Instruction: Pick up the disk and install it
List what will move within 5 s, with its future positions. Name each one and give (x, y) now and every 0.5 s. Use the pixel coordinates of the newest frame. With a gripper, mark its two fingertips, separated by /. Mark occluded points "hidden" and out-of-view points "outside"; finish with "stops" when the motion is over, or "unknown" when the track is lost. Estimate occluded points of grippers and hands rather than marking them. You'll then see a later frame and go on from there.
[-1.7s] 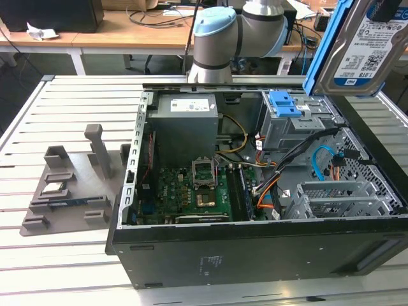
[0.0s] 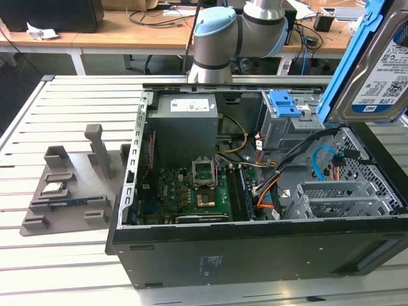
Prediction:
hard disk in blue caddy: (377, 58) (379, 73) (381, 87) (381, 96) (381, 101) (380, 106) (380, 111) (379, 113) (378, 119) (377, 123) (377, 126)
black two-finger gripper: (404, 44)/(397, 34) (406, 60)/(400, 51) (407, 77)/(402, 67) (407, 87)/(403, 76) (407, 92)/(401, 82) (406, 97)/(400, 87) (406, 102)/(399, 92) (405, 106)/(398, 96) (403, 112)/(396, 102) (403, 116)/(396, 106) (402, 120)/(395, 110)

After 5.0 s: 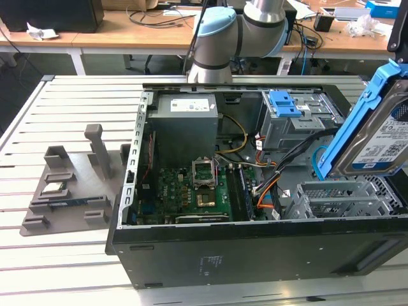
hard disk in blue caddy: (377, 126) (375, 130) (374, 134) (372, 136) (371, 135) (368, 136) (365, 140) (365, 140) (365, 141) (364, 143) (360, 149)
black two-finger gripper: (402, 120)/(395, 110) (400, 125)/(393, 115) (397, 130)/(390, 120) (396, 133)/(389, 122) (394, 133)/(387, 122) (392, 135)/(385, 125) (388, 140)/(382, 129) (388, 140)/(382, 129) (388, 140)/(381, 130) (386, 142)/(380, 132) (381, 148)/(375, 138)

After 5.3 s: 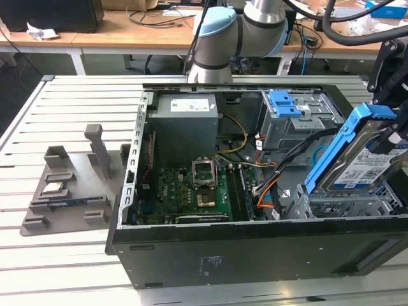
hard disk in blue caddy: (357, 152) (353, 161) (348, 167) (344, 173) (341, 177) (337, 182) (337, 183) (334, 186) (331, 192) (328, 199) (327, 202)
black two-finger gripper: (379, 152)/(372, 142) (372, 160)/(367, 150) (366, 167)/(360, 157) (361, 173)/(355, 163) (356, 178)/(351, 168) (352, 184)/(346, 174) (351, 185)/(346, 175) (352, 186)/(343, 170) (355, 185)/(342, 163) (360, 178)/(346, 155) (359, 172)/(346, 152)

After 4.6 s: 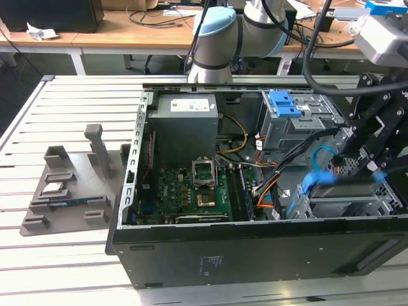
black two-finger gripper: (361, 177)/(346, 154) (358, 171)/(346, 152) (356, 165)/(345, 151) (354, 159)/(344, 149) (353, 155)/(345, 148) (354, 153)/(347, 147) (355, 151)/(349, 146) (355, 150)/(349, 145) (355, 148)/(349, 144) (354, 150)/(348, 145) (353, 152)/(346, 147)

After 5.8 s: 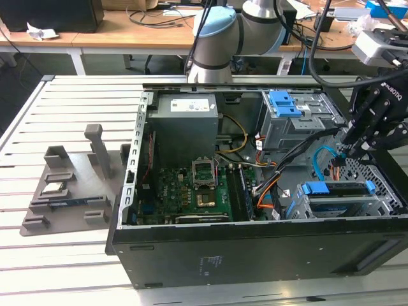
black power cable connector: (351, 154) (351, 155) (351, 156) (350, 157) (350, 157) (351, 163) (353, 170) (355, 177) (356, 183) stops
black two-finger gripper: (352, 157)/(344, 150) (352, 157)/(344, 151) (351, 157)/(345, 152) (351, 158)/(346, 153) (351, 158)/(347, 153) (352, 164)/(348, 159) (354, 171)/(350, 166) (356, 178)/(351, 173) (357, 184)/(352, 179) stops

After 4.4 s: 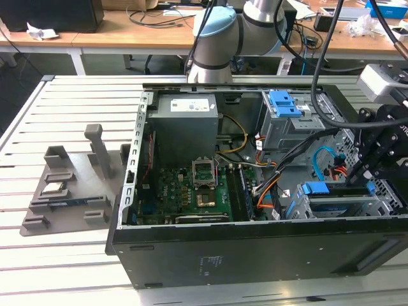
black two-finger gripper: (356, 184)/(351, 179) (355, 185)/(351, 180) (354, 185)/(350, 180) (353, 186)/(349, 181) (357, 180)/(353, 175) (362, 174)/(357, 170) (367, 168)/(362, 163) (370, 165)/(364, 158) (374, 169)/(363, 153) (369, 171)/(356, 152) (358, 173)/(344, 154)

